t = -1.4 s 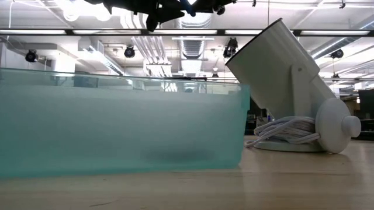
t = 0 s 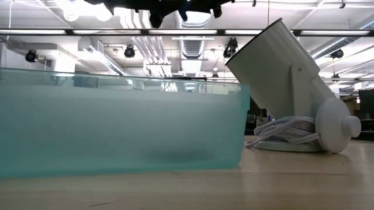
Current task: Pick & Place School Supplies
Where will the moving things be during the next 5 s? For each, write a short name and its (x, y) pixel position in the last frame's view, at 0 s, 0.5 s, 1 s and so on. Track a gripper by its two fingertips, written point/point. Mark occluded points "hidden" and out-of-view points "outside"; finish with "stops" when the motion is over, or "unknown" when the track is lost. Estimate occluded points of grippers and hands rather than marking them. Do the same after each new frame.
blue-handled pliers: (184, 5) (179, 10) (174, 14) (159, 21) (133, 28) (116, 33) (116, 34) (116, 34) (116, 34) (116, 34) (110, 34)
robot's left gripper: (184, 3)/outside (184, 3)/outside (184, 5)/(184, 2) (161, 24)/(161, 21) (131, 34)/(133, 30) (117, 37)/(119, 33) stops
robot's right gripper: (184, 8)/(185, 10) (183, 6)/(186, 10) (182, 5)/(187, 11) (183, 8)/(189, 13) (191, 13)/(200, 17) (212, 3)/(218, 9) (249, 1)/(247, 11) (276, 18)/(272, 31) (287, 38)/(285, 49) (288, 54)/(285, 65) (286, 62)/(284, 72)

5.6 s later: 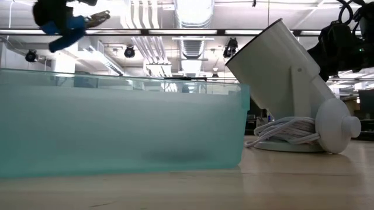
blue-handled pliers: (72, 28) (5, 44) hidden hidden hidden hidden hidden hidden hidden hidden hidden
robot's left gripper: (64, 27)/(64, 21) outside outside outside outside outside outside outside outside outside outside

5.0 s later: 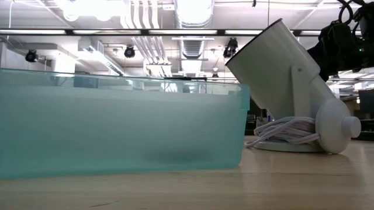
robot's left gripper: outside outside outside outside (169, 3)/outside outside outside (103, 19)/(98, 7) (98, 40)/(94, 29) (99, 59)/(94, 48) (99, 61)/(94, 50)

